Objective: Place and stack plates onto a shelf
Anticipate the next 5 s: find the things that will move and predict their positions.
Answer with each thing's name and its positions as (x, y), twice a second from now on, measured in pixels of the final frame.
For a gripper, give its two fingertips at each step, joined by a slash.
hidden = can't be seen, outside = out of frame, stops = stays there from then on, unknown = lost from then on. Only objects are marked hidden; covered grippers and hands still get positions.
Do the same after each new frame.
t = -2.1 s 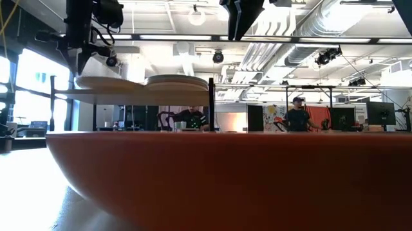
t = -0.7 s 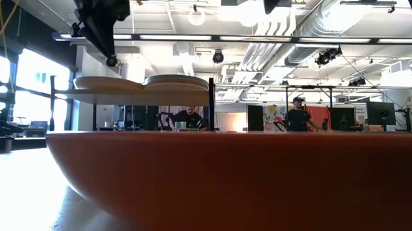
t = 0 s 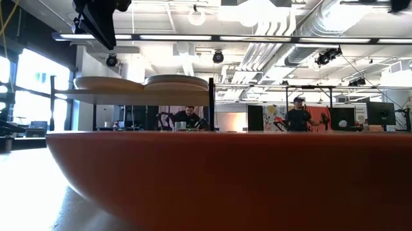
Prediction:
purple plate: hidden hidden hidden hidden hidden hidden (407, 67) (309, 51) (248, 43) (207, 36) (188, 29)
robot's left gripper: (113, 50)/(115, 47) (113, 50)/(115, 47) (113, 50)/(115, 47) (113, 50)/(115, 48) (114, 50)/(115, 48) (114, 50)/(115, 48) (114, 52)/(116, 50) (114, 62)/(116, 59) (114, 65)/(122, 59) (134, 48)/(143, 41) (134, 49)/(144, 42)
robot's right gripper: (366, 11)/(393, 18) outside outside outside outside outside outside (291, 29)/(291, 29) (260, 18)/(260, 18) (237, 8)/(237, 8) (230, 16)/(230, 16)

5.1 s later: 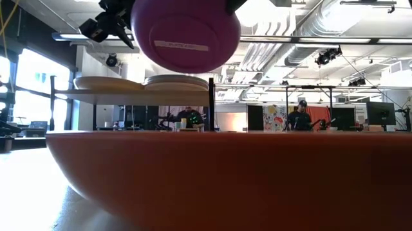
purple plate: (186, 28) (180, 30) (178, 30) (180, 30) (159, 38) (138, 47) (118, 56) (113, 68) (112, 73) (110, 75) (110, 78)
robot's left gripper: (134, 49)/(144, 42) (134, 49)/(144, 42) (136, 50)/(142, 46) (142, 50)/(143, 50) (137, 55)/(137, 54) (115, 44)/(115, 43) (84, 48)/(84, 48) (83, 59)/(83, 59) (81, 64)/(82, 64) (79, 65)/(85, 65) (75, 66)/(81, 66)
robot's right gripper: (227, 16)/(227, 16) (219, 23)/(219, 23) (217, 22)/(217, 22) (216, 24)/(216, 24) (219, 27)/(213, 25) (230, 32)/(224, 30) (229, 34)/(223, 32) (230, 33)/(224, 32) stops

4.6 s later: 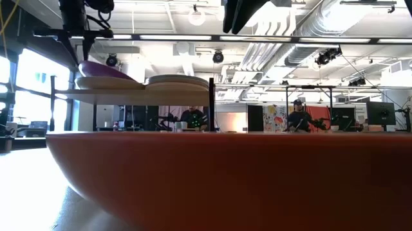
robot's left gripper: (80, 66)/(85, 66) (75, 66)/(81, 66) (88, 60)/(92, 58) (106, 45)/(109, 42) (119, 35)/(119, 30) (148, 60)/(151, 56) (154, 92)/(158, 90) (157, 112)/(162, 110) (168, 116)/(174, 114) (167, 123)/(173, 121) (170, 137)/(176, 136)
robot's right gripper: (233, 34)/(227, 33) (233, 34)/(227, 33) (249, 23)/(246, 30) (272, 67)/(271, 74) (299, 67)/(302, 77) (296, 4)/(301, 16) (305, 3)/(306, 10) (301, 1)/(300, 9) outside/(299, 5) outside/(299, 4) outside/(304, 1)

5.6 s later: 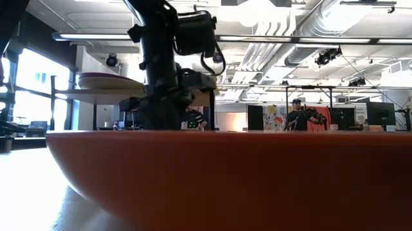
pink plate: hidden hidden (205, 119) (202, 70) (184, 40) (157, 46) (130, 53) (118, 61) (115, 72) (112, 71) (110, 79)
orange plate: (254, 180) (250, 180) (233, 180) (222, 181) stops
robot's left gripper: (169, 144)/(175, 143) (171, 153)/(176, 152) (174, 142)/(175, 142) (172, 76)/(172, 76) (143, 34)/(143, 34) (112, 39)/(112, 39) (99, 54)/(100, 54) (84, 55)/(84, 55) (86, 63)/(86, 63) (84, 63)/(88, 63) (76, 61)/(82, 62)
robot's right gripper: outside/(305, 0) outside/(305, 0) outside/(302, 3) (294, 2)/(293, 9) (286, 7)/(286, 13) (279, 15)/(279, 19) (274, 20)/(274, 23) (268, 24)/(269, 27) (271, 21)/(272, 25) stops

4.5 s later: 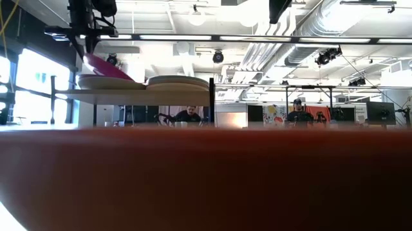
orange plate: (222, 181) (222, 181) (222, 181) (222, 181) (222, 181) (222, 181) (241, 146) (292, 170) (276, 145) (226, 90) (219, 62)
robot's left gripper: (84, 63)/(88, 63) (76, 61)/(82, 62) (91, 51)/(96, 50) (101, 37)/(104, 34) (103, 29)/(106, 24) (125, 20)/(127, 15) (128, 28)/(131, 23) (131, 36)/(134, 31) (133, 37)/(136, 33) (137, 38)/(140, 34) (149, 37)/(152, 32)
robot's right gripper: (272, 21)/(272, 25) (271, 21)/(272, 25) (272, 43)/(273, 49) (273, 82)/(272, 92) (294, 117)/(289, 123) (294, 137)/(290, 140) (305, 160)/(301, 161) (306, 153)/(306, 153) (268, 111)/(268, 111) (233, 61)/(233, 61) (236, 44)/(236, 44)

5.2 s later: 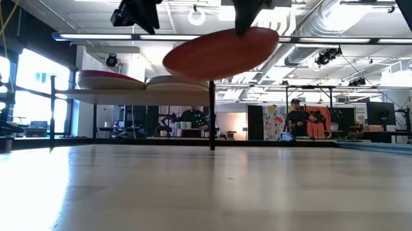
orange plate: (221, 55) (213, 45) (211, 41) (206, 33) (202, 23) (200, 19) (192, 26) (174, 43) (158, 49) (141, 57) (123, 63)
robot's left gripper: (154, 35)/(157, 31) (165, 30)/(169, 25) (167, 31)/(171, 26) (168, 31)/(171, 26) (170, 29)/(171, 28) (170, 30)/(170, 29) (168, 31)/(168, 31) (151, 44)/(151, 44) (132, 46)/(132, 46) (113, 53)/(113, 53) (97, 55)/(98, 55)
robot's right gripper: (238, 38)/(238, 38) (232, 26)/(232, 26) (232, 27)/(232, 27) (227, 18)/(227, 18) (227, 15)/(227, 15) (226, 15)/(226, 15) (224, 13)/(229, 17) (231, 11)/(237, 16) (235, 14)/(240, 18) stops

